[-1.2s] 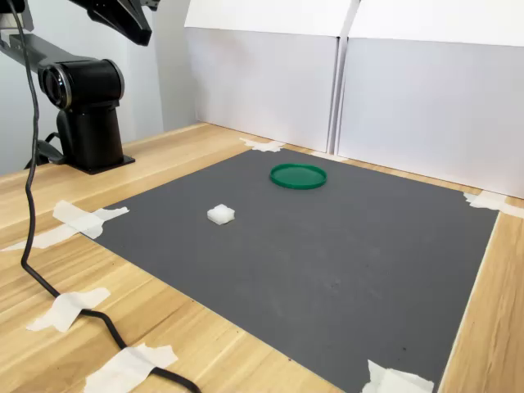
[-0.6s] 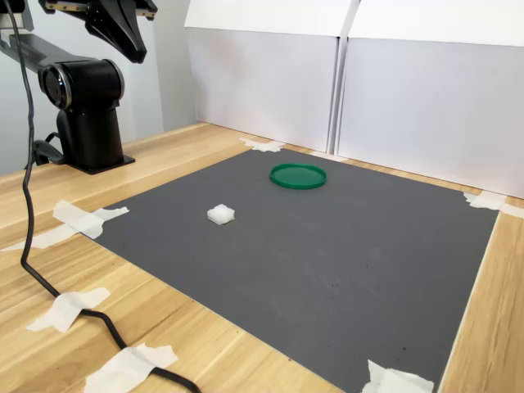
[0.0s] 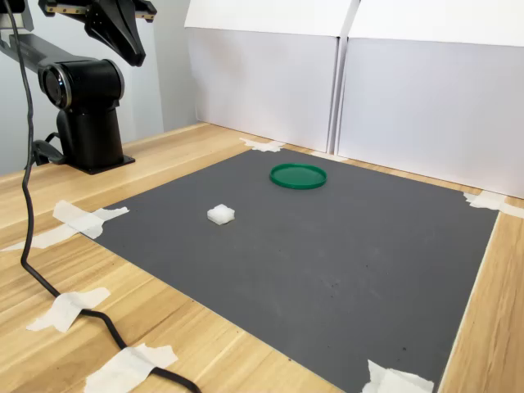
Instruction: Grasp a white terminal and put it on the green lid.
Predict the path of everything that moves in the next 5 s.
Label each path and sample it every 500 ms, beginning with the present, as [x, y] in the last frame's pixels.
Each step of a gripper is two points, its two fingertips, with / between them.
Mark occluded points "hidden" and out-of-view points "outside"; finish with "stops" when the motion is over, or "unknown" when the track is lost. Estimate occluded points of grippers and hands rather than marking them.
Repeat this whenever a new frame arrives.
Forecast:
gripper: [138, 61]/[138, 61] [145, 89]/[145, 89] [166, 85]/[166, 85] [202, 105]/[200, 106] [210, 118]/[202, 129] [200, 141]/[188, 163] [207, 168]/[202, 192] [214, 184]/[213, 210] [215, 197]/[217, 226] [220, 197]/[224, 224] [217, 204]/[217, 229]

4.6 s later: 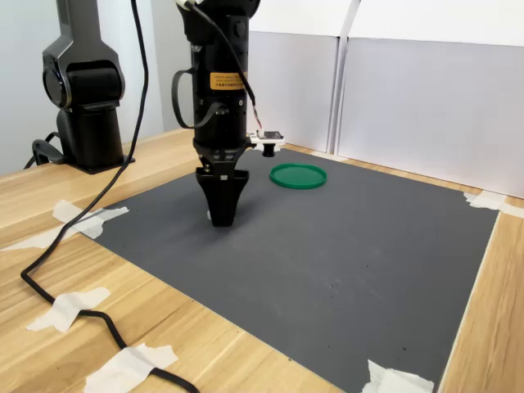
white terminal block: [221, 214] [221, 214] [245, 169] [271, 133] [298, 128] [300, 143] [295, 159] [287, 168] stops
gripper: [219, 198]/[222, 226] [217, 207]/[216, 226] [231, 175]/[233, 185] [274, 123]/[283, 129] [290, 129]/[301, 136] [295, 139]/[306, 147] [289, 137]/[304, 149] [308, 97]/[321, 100] outside outside [143, 64]/[143, 64]

